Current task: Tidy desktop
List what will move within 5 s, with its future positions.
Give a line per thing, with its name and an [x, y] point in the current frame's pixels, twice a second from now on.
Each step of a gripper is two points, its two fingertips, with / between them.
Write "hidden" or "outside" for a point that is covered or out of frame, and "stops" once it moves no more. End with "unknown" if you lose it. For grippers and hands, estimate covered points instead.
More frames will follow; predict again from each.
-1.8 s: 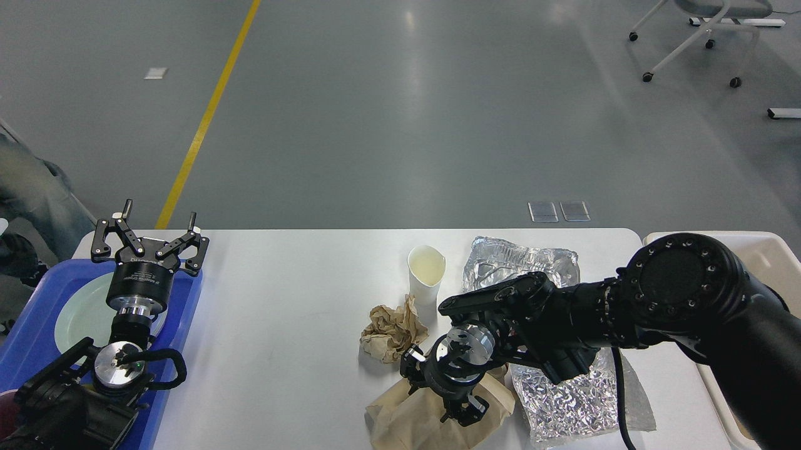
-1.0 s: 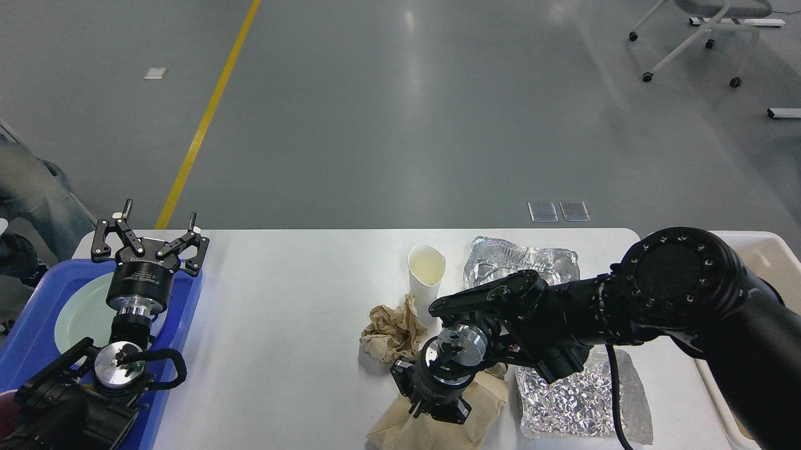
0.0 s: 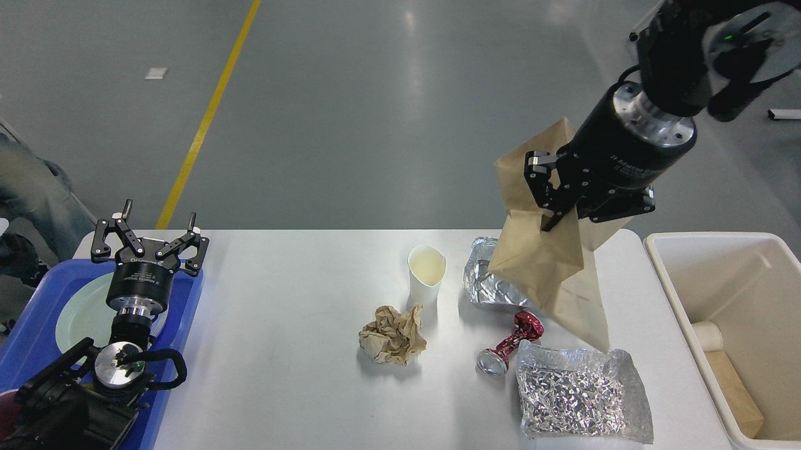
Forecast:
brown paper bag: [554, 238] [658, 247] [761, 257] [772, 301] [758, 334] [749, 351] [733, 394] stops
robot's right gripper: [539, 239]/[539, 239] [622, 211]/[622, 211] [800, 213]/[800, 213] [781, 305]/[781, 305] [738, 340]/[759, 353] [729, 330]/[781, 361] [726, 294]/[782, 318] [628, 248]/[690, 255] [562, 212]/[639, 209] [554, 224]/[639, 211] [463, 292]/[527, 301]

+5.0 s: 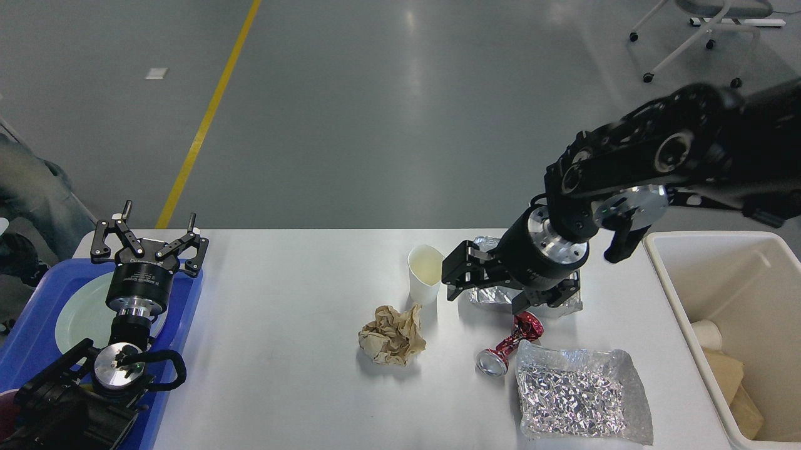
crumpled brown paper ball: [392, 335] [392, 335] [392, 335] [392, 335] [389, 337] [385, 343] [416, 345] [464, 335] [570, 295] [643, 271] [718, 278]
robot's right gripper: [454, 298]/[515, 308] [403, 327]/[450, 343] [376, 332]/[419, 349] [392, 336]/[432, 353] [399, 348]/[399, 348] [397, 356]/[397, 356] [412, 358]/[412, 358] [475, 324]/[475, 324] [595, 276]/[595, 276] [654, 257]/[654, 257] [760, 272]/[760, 272]

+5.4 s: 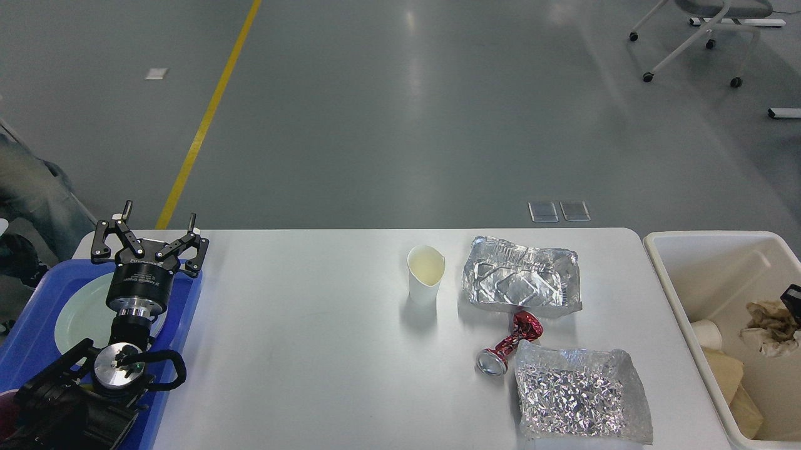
crumpled brown paper ball: [772, 328] [754, 357] [741, 392] stops
robot's right gripper: outside [774, 385]/[774, 385] [755, 363]/outside [753, 332]/outside [688, 265]/[759, 271] [631, 199]/[717, 199] [616, 242]/[699, 240] [654, 351]/[718, 359] [621, 389]/[675, 395] [640, 396]/[640, 396] [640, 400]/[640, 400]

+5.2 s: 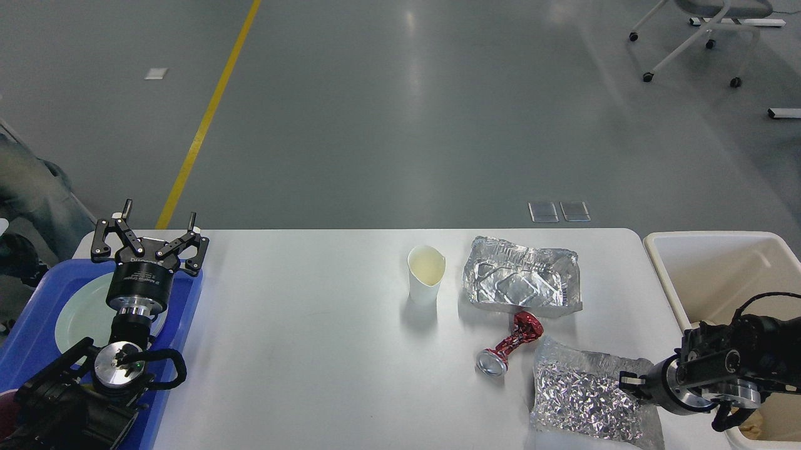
crinkled silver foil sheet: [595, 396] [610, 336] [650, 267] [708, 275] [757, 305] [758, 332] [748, 359] [731, 383] stops
robot's right gripper: [638, 399]/[638, 399] [643, 373]/[643, 373] [708, 287]/[708, 287] [785, 284]/[785, 284] outside outside [796, 384]/outside [788, 361]/outside [719, 309]/[785, 325] [635, 252]/[709, 251] [600, 253]/[683, 247]

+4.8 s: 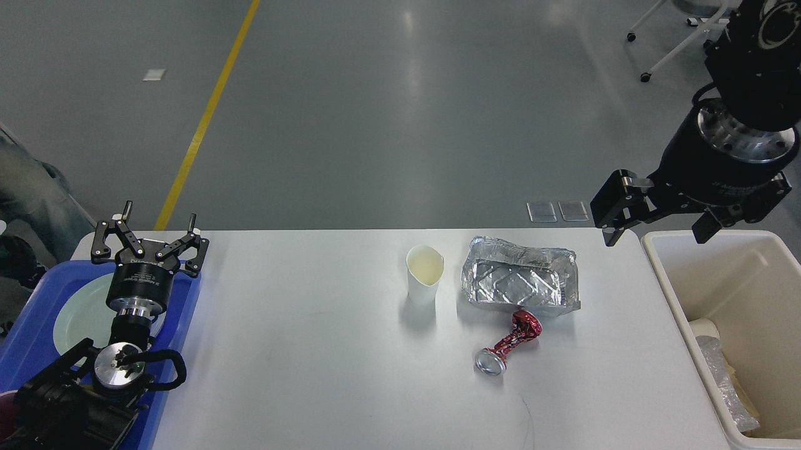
aluminium foil tray: [522, 276] [522, 276] [522, 276] [522, 276] [522, 276] [522, 276] [521, 275] [526, 276] [557, 254] [584, 237] [570, 220]
robot's right gripper: [606, 245]/[688, 240] [598, 244]/[679, 245] [580, 242]/[655, 245] [596, 251]/[655, 258] [573, 279]/[624, 287] [563, 275]/[609, 289] [558, 290]/[593, 302] [576, 298]/[576, 298] [585, 299]/[585, 299] [636, 277]/[636, 277] [648, 243]/[648, 243]

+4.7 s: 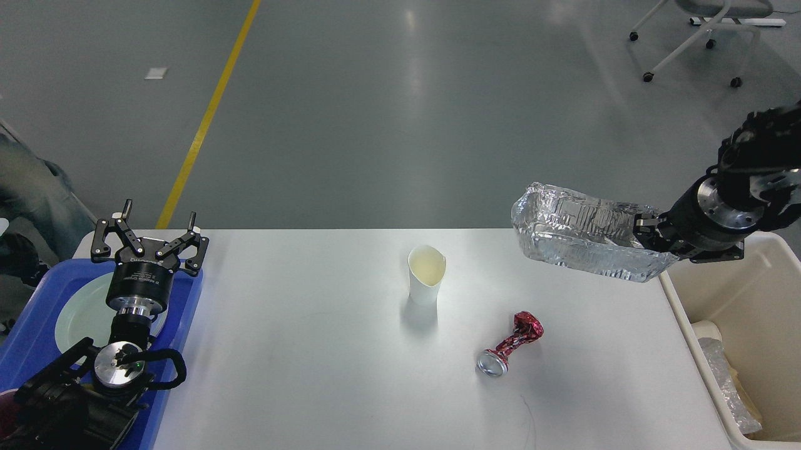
aluminium foil tray: [592, 233] [585, 213] [680, 202] [787, 257] [765, 308] [751, 334] [739, 359] [730, 380] stops
robot's right gripper: [651, 265]/[651, 265] [637, 240]/[637, 240] [751, 236]/[751, 236] outside outside outside [798, 373]/outside [767, 320]/outside [694, 267]/[760, 271] [610, 228]/[685, 222] [579, 202]/[657, 204]

